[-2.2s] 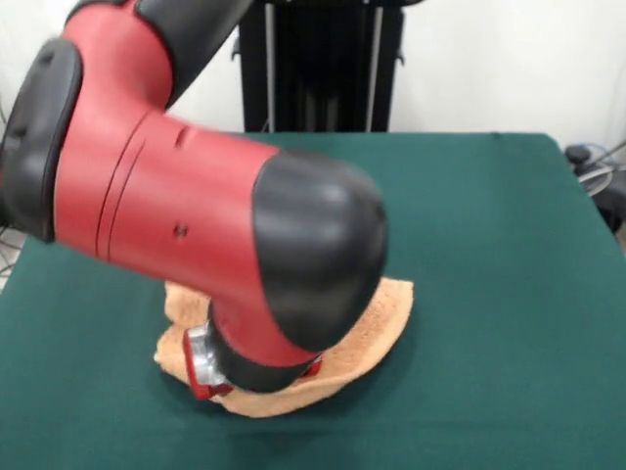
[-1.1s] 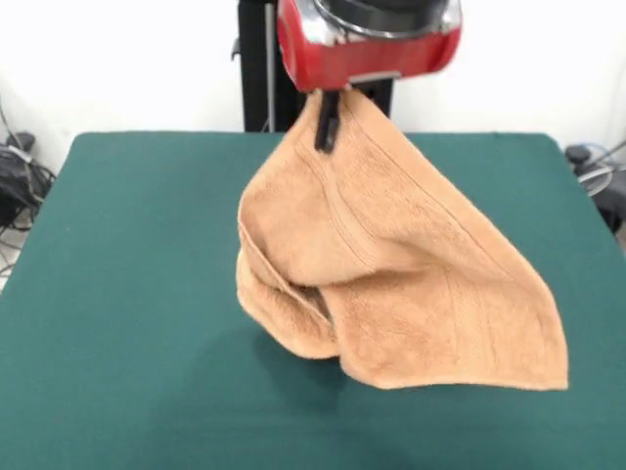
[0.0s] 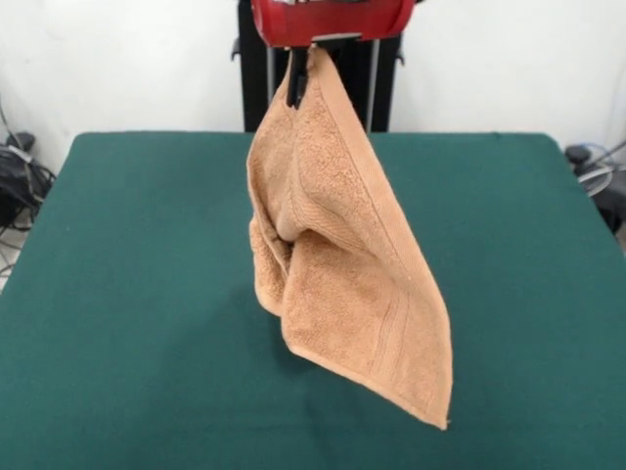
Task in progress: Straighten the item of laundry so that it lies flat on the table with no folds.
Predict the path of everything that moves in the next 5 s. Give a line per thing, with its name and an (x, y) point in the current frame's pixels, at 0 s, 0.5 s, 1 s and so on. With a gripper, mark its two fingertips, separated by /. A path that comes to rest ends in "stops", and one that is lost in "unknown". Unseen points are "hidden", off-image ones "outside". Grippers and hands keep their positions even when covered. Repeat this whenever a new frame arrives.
orange towel: (344, 253) (350, 237) (378, 207) (409, 175) (415, 152) (430, 144) (426, 142) (425, 141) (424, 141) (435, 137) (474, 112)
gripper: (312, 107)/(312, 107) (306, 99)/(306, 99) (331, 80)/(331, 80) (373, 49)/(373, 49) (389, 19)/(389, 19) outside outside outside outside outside outside

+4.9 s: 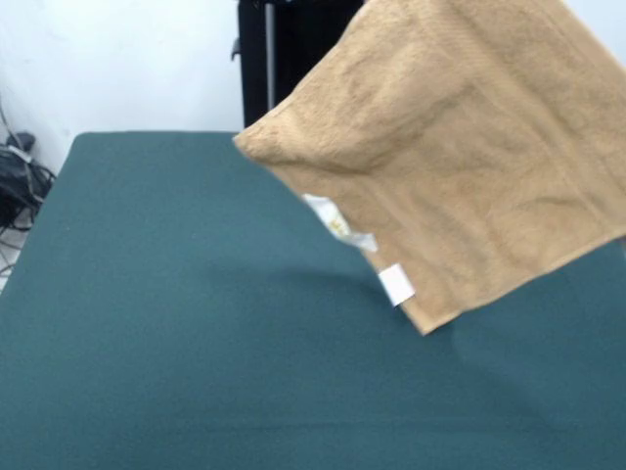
orange towel: (468, 119) (498, 84) (520, 61) (517, 47) (506, 39) (494, 33) (493, 23) (484, 12) (476, 32) (466, 54) (459, 76)

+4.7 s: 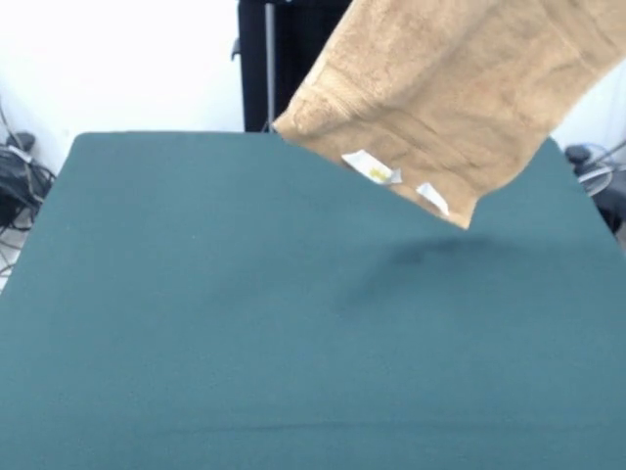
orange towel: (462, 63) (457, 84) (430, 79) (375, 91) (298, 84) (261, 80) (230, 78) (210, 42) (213, 20) (214, 29) (188, 39)

